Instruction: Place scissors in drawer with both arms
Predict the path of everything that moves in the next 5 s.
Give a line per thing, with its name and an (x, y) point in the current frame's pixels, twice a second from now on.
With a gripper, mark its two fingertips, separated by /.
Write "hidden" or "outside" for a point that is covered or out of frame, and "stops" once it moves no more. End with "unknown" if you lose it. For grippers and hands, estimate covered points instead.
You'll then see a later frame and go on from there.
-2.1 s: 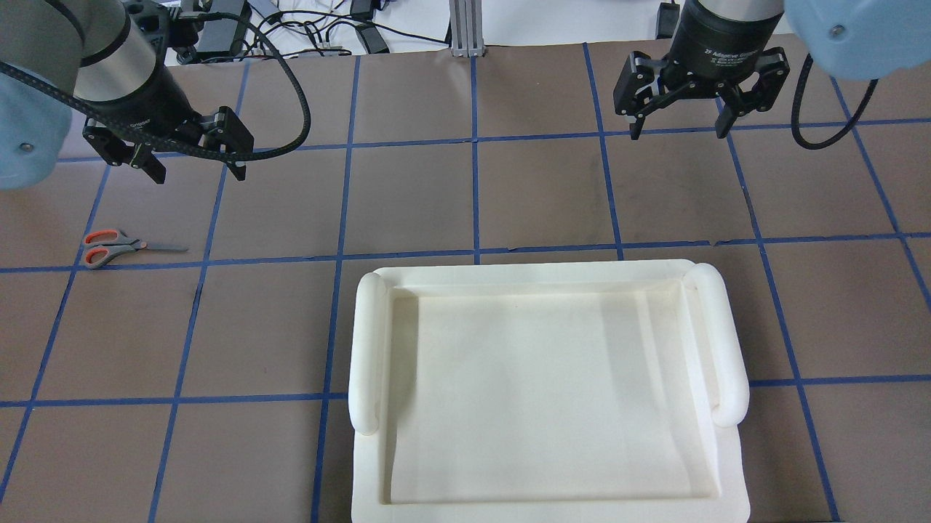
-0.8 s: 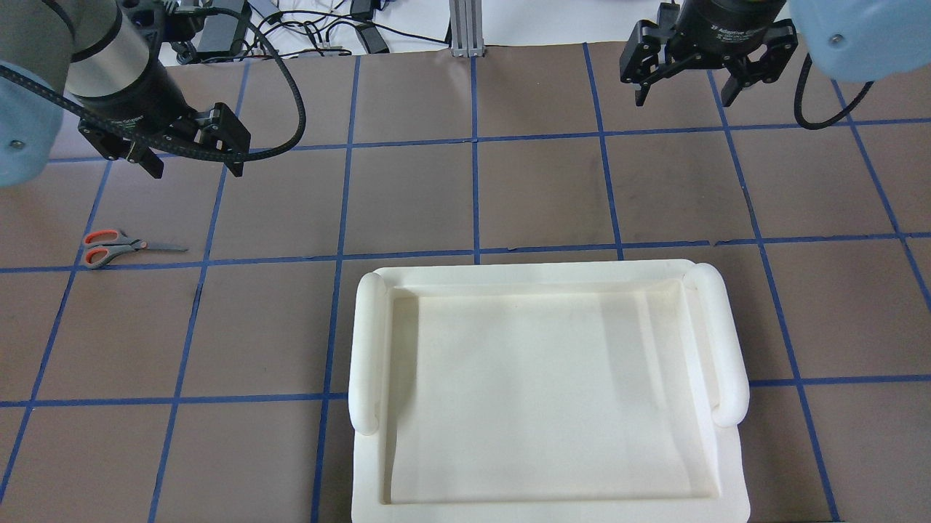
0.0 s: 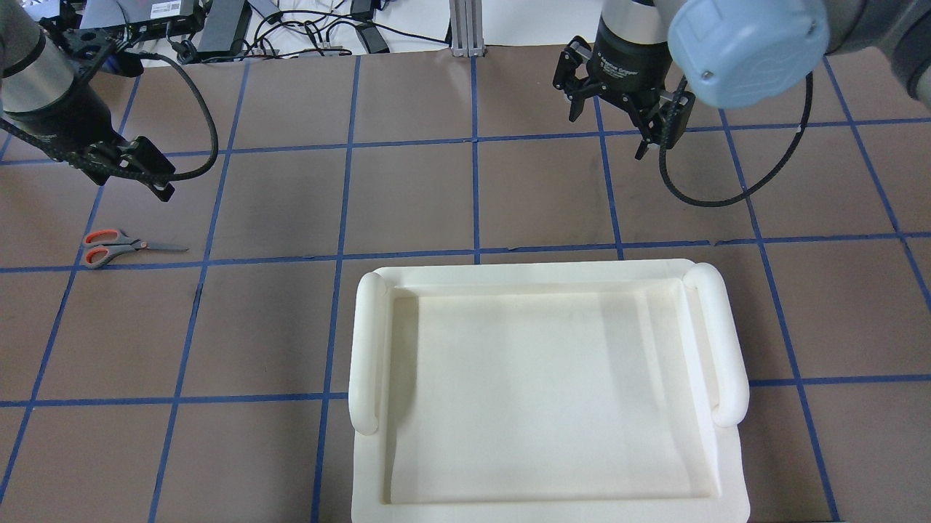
robot's left gripper: (110, 182)/(170, 197) (102, 184)/(131, 222) (99, 197)/(98, 245) (108, 194)/(97, 241) (114, 200)/(102, 245) (120, 213)/(102, 256) (136, 220)/(119, 261) (139, 227)/(125, 268) (137, 231)/(125, 265) (134, 240)/(128, 257) (127, 232)/(122, 249)
robot's right gripper: (579, 118)/(639, 153) (539, 157)/(585, 197) (519, 185)/(552, 227) (509, 205)/(535, 248) (504, 220)/(524, 262) (505, 233)/(523, 273) (505, 243)/(521, 283) (505, 251)/(521, 290) (505, 255)/(521, 293) (506, 260)/(522, 297) (506, 263)/(522, 300)

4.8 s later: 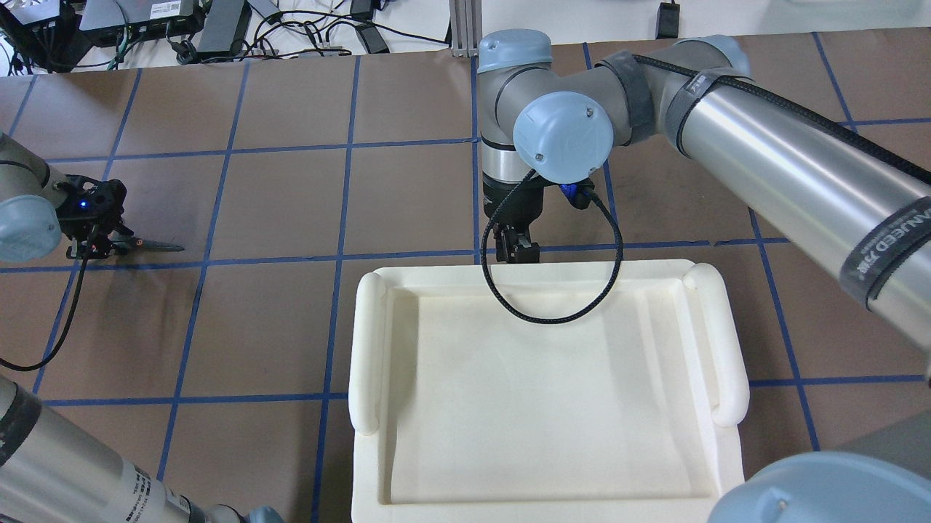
orange-handled scissors: (125, 244) (119, 230) (115, 211) (123, 167) (168, 135) (206, 121) (221, 147) (235, 165) (242, 170) stops
wooden drawer with white handle: hidden hidden hidden hidden hidden (517, 330) (516, 320) (515, 310) (516, 300) (516, 293) (516, 285)
robot's left gripper: (131, 236)/(125, 253) (119, 222)/(114, 238) (117, 206)/(112, 223) (127, 162)/(123, 180) (160, 119)/(158, 138) (217, 112)/(218, 132) (233, 141)/(233, 161) (241, 160)/(241, 180) (247, 164)/(247, 184) stops
robot's right gripper: (506, 262)/(522, 299) (506, 263)/(522, 300) (502, 251)/(518, 289) (500, 241)/(517, 280) (498, 233)/(516, 272) (496, 224)/(514, 263) (493, 213)/(511, 252) (493, 204)/(512, 243) (496, 196)/(515, 235) (495, 189)/(514, 228) (492, 181)/(511, 219)

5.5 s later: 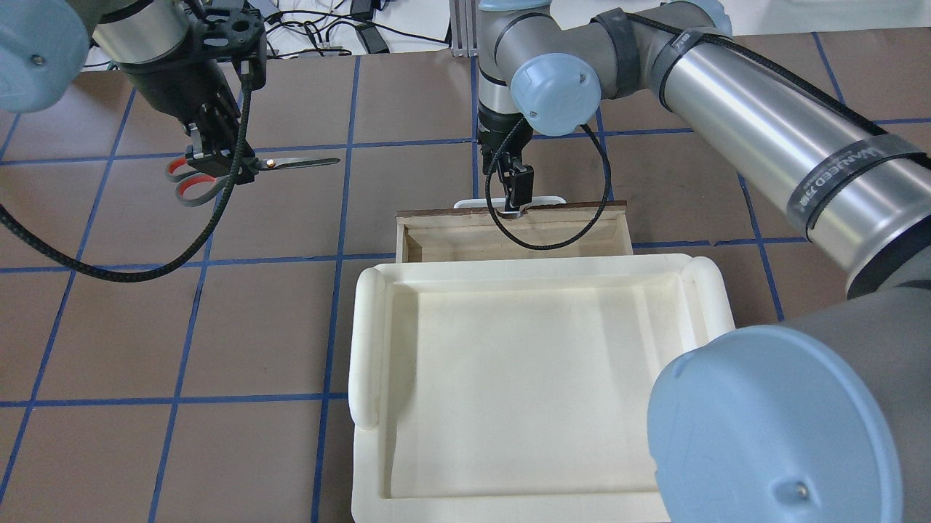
orange-handled scissors: (246, 169) (246, 169) (247, 169) (247, 169) (247, 169) (258, 168) (276, 166) (294, 165) (339, 170) (407, 182) (475, 196)
wooden drawer with white handle: (515, 276) (516, 269) (516, 264) (515, 259) (514, 255) stops
robot's left gripper: (250, 163)/(249, 182) (250, 162)/(250, 182) (250, 161)/(250, 181) (251, 161)/(250, 181) (251, 161)/(251, 181) (251, 161)/(251, 181) (251, 160)/(251, 180) (280, 156)/(280, 176) (376, 165)/(373, 186) (444, 177)/(442, 198) (487, 193)/(484, 214)
robot's right gripper: (492, 174)/(512, 212) (494, 168)/(515, 205) (493, 165)/(514, 202) (491, 158)/(512, 195) (490, 153)/(511, 190) (493, 149)/(514, 186) (498, 137)/(522, 177) (539, 101)/(590, 135) (614, 90)/(687, 103) (649, 92)/(725, 87) (637, 108)/(713, 105)

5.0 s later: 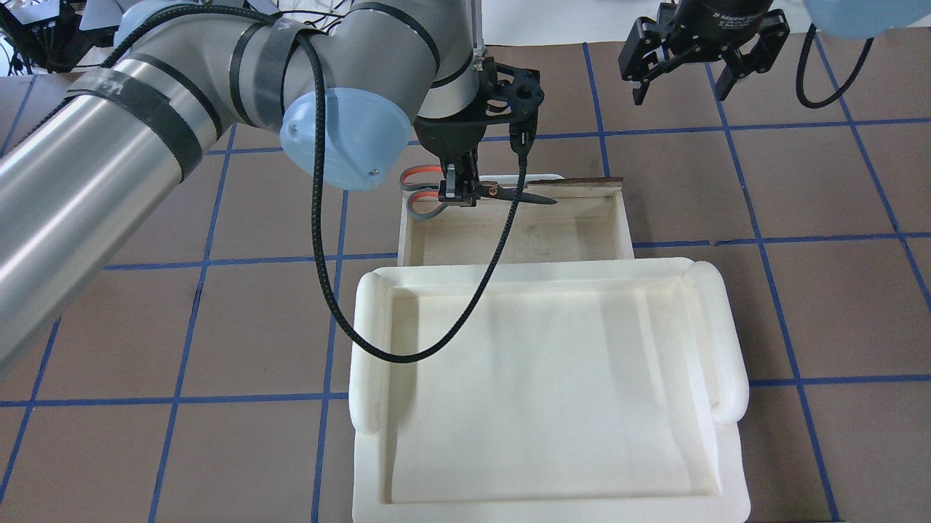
orange-handled scissors: (471, 193) (494, 215) (503, 233) (509, 246) (513, 258) stops
robot's left gripper: (486, 192)/(483, 213) (494, 210)/(492, 230) (502, 226)/(501, 246) (511, 239)/(508, 258) (516, 244)/(515, 266) (524, 219)/(522, 261) (517, 185)/(515, 238) (439, 134)/(446, 193) (344, 97)/(379, 156) (254, 98)/(319, 142) (249, 115)/(323, 136)
robot's right gripper: (637, 106)/(713, 103) (640, 125)/(717, 122) (644, 123)/(721, 120) (647, 122)/(724, 119) (658, 120)/(734, 117) (660, 121)/(736, 117) (661, 122)/(738, 118) (657, 127)/(734, 129) (655, 140)/(732, 142) stops

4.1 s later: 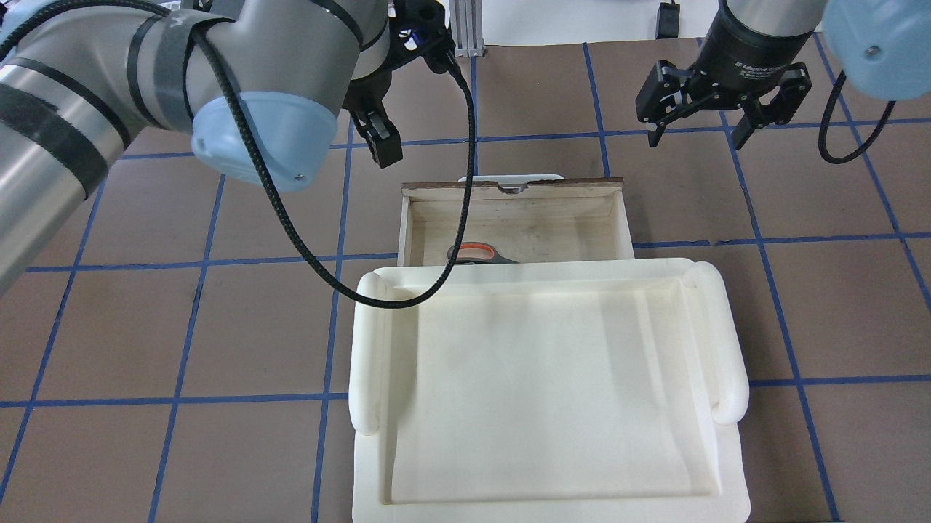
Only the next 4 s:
robot's left gripper: (320, 98)/(363, 154) (239, 100)/(309, 137) (258, 126)/(332, 141) (268, 159)/(340, 167) (264, 165)/(338, 168) (252, 169)/(327, 172) (235, 162)/(311, 166) stops

